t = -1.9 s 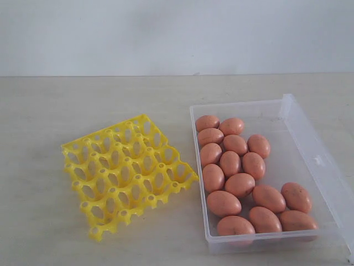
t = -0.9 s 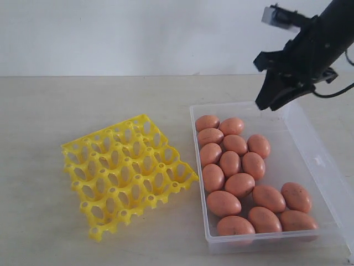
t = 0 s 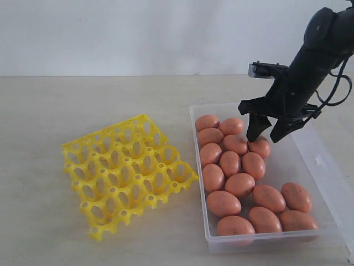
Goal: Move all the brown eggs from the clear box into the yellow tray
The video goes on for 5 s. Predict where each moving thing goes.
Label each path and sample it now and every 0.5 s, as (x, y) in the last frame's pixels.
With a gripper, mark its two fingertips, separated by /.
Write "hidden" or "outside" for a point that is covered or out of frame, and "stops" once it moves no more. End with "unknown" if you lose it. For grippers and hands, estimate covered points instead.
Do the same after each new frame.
brown egg: (259, 146) (262, 146) (260, 91) (112, 77) (38, 106) (57, 127) (74, 141) (75, 146) (76, 150) stops
robot's right gripper: (249, 139)/(270, 140) (249, 146)/(266, 147) (250, 97)/(269, 99) (90, 73)/(116, 70) (21, 109)/(45, 105) (51, 140)/(72, 128) (63, 148)/(82, 136) (65, 152)/(84, 140) (65, 153)/(85, 139) (59, 115)/(81, 103) (210, 122)/(210, 121)

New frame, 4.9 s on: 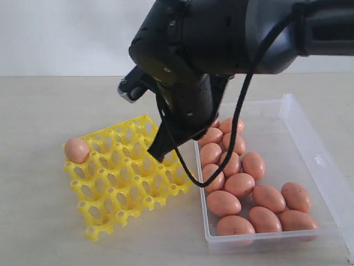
brown egg: (253, 166) (253, 166) (253, 166) (253, 166) (254, 163) (255, 159) (240, 120) hidden (91, 122) hidden hidden
robot's right gripper: (193, 130)/(193, 130) (242, 126)/(242, 126) (248, 142)/(272, 136) (236, 150)/(262, 148) (239, 161)/(265, 160) (241, 162)/(260, 162) (238, 126)/(257, 125) (133, 75)/(156, 71) (83, 117)/(106, 109) (46, 117)/(70, 109) (79, 129)/(99, 121)

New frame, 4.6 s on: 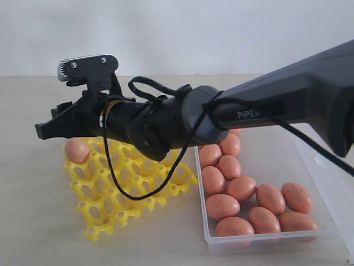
robot's right gripper: (55, 116)/(78, 109) (82, 134)/(102, 126) (85, 141)/(103, 130) (85, 143)/(104, 131) (125, 123)/(143, 106) (246, 140)/(266, 134) (251, 153)/(270, 147) (252, 177)/(270, 171) (256, 191)/(274, 185) (256, 201)/(274, 195) (256, 201)/(273, 195)

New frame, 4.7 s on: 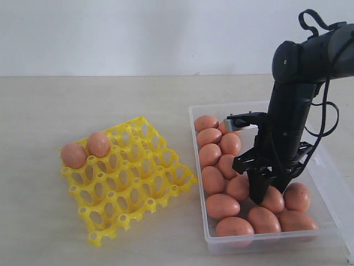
brown egg: (270, 198) (269, 188) (265, 167) (236, 112) (185, 93) (135, 108) (113, 120) (122, 127) stops
brown egg: (296, 198) (294, 197) (285, 195) (264, 190) stops
robot's right gripper: (256, 200)/(273, 194) (256, 201)/(274, 195) (252, 172)/(270, 166) (230, 92)/(251, 90) (162, 90)/(184, 86) (74, 97)/(95, 95) (107, 116)/(126, 112) (112, 131)/(130, 126) (111, 133)/(129, 126) (109, 126)/(128, 120) (111, 131)/(130, 124)

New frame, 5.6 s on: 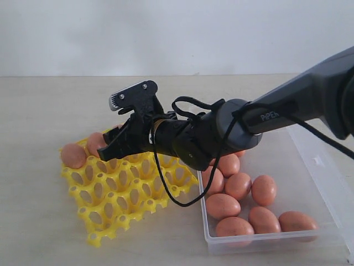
brown egg: (264, 190) (264, 190) (264, 190) (264, 190) (264, 190) (264, 191) (265, 191) (265, 186) (265, 176) (266, 165) (265, 131)
robot's right gripper: (106, 139)/(131, 126) (129, 94)/(138, 90) (280, 118)/(280, 118) (271, 132)/(300, 131) (246, 164)/(277, 173) (250, 179)/(280, 191) (253, 181)/(276, 189) (253, 181)/(275, 189) (253, 176)/(275, 182) (255, 151)/(275, 155) (257, 130)/(277, 133)

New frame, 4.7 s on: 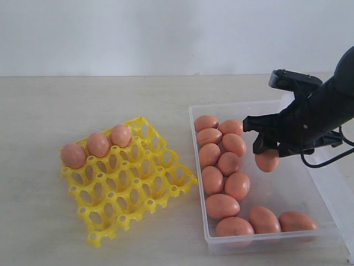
brown egg: (267, 158) (264, 111) hidden (124, 88) (129, 99) (138, 113) (143, 119) (143, 121) (142, 122) (141, 127) hidden
robot's right gripper: (255, 149)/(275, 152) (252, 98)/(273, 100) (195, 76)/(216, 72) (117, 82)/(134, 83) (120, 102)/(137, 99) (131, 117)/(147, 110) (135, 119)/(150, 112) (136, 122)/(150, 115) (135, 123)/(150, 115) (129, 133)/(149, 119) (125, 105)/(147, 92)

